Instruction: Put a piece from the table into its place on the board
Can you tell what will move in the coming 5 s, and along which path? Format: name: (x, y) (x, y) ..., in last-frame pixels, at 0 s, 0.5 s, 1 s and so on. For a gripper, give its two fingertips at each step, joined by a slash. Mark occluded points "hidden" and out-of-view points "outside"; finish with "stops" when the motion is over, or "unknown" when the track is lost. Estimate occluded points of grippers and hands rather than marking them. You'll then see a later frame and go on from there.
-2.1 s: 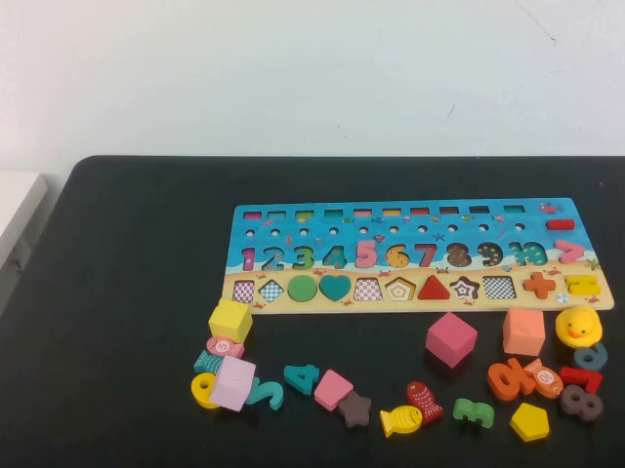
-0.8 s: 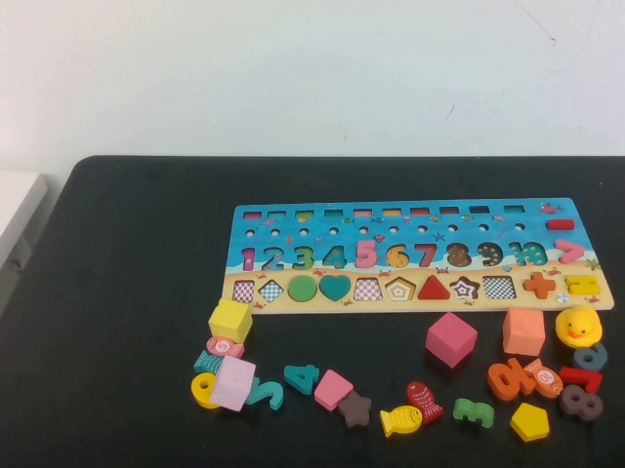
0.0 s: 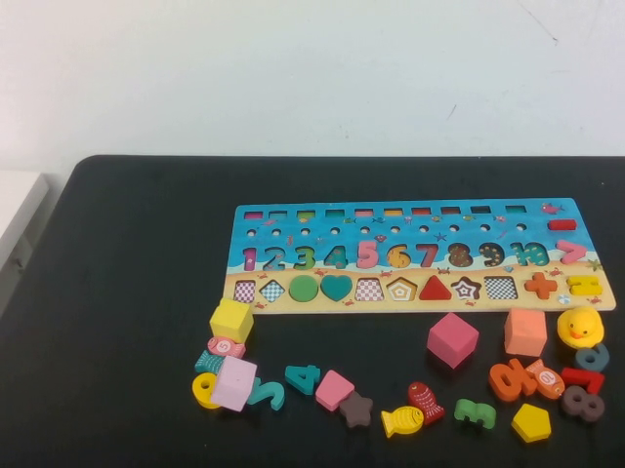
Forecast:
yellow pentagon piece: (529, 422) (529, 422) (529, 422) (529, 422) (529, 422) (529, 422) (524, 427) (545, 373) (509, 339) (460, 310) (411, 281)
black robot gripper: outside outside outside outside (502, 426)/(545, 406) (514, 440)/(553, 417) (512, 434)/(540, 419) (530, 379)/(558, 364) (494, 344)/(523, 332) (445, 314)/(475, 305) (396, 284)/(428, 278)

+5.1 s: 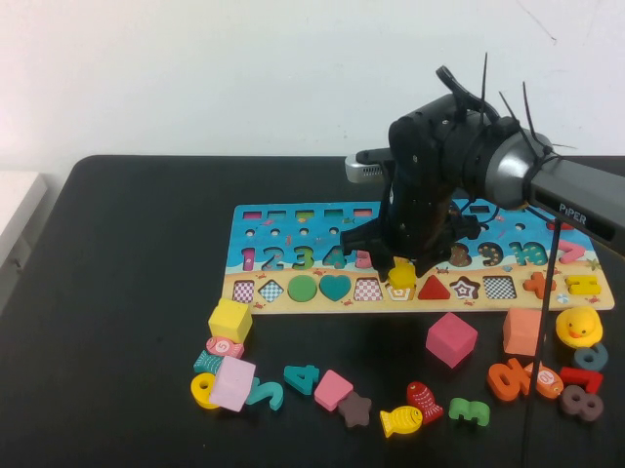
black robot gripper: (386, 278)/(418, 273) (384, 282)/(420, 276) (382, 285)/(422, 279) (381, 252)/(408, 247) (388, 248)/(404, 244) outside outside outside outside outside outside

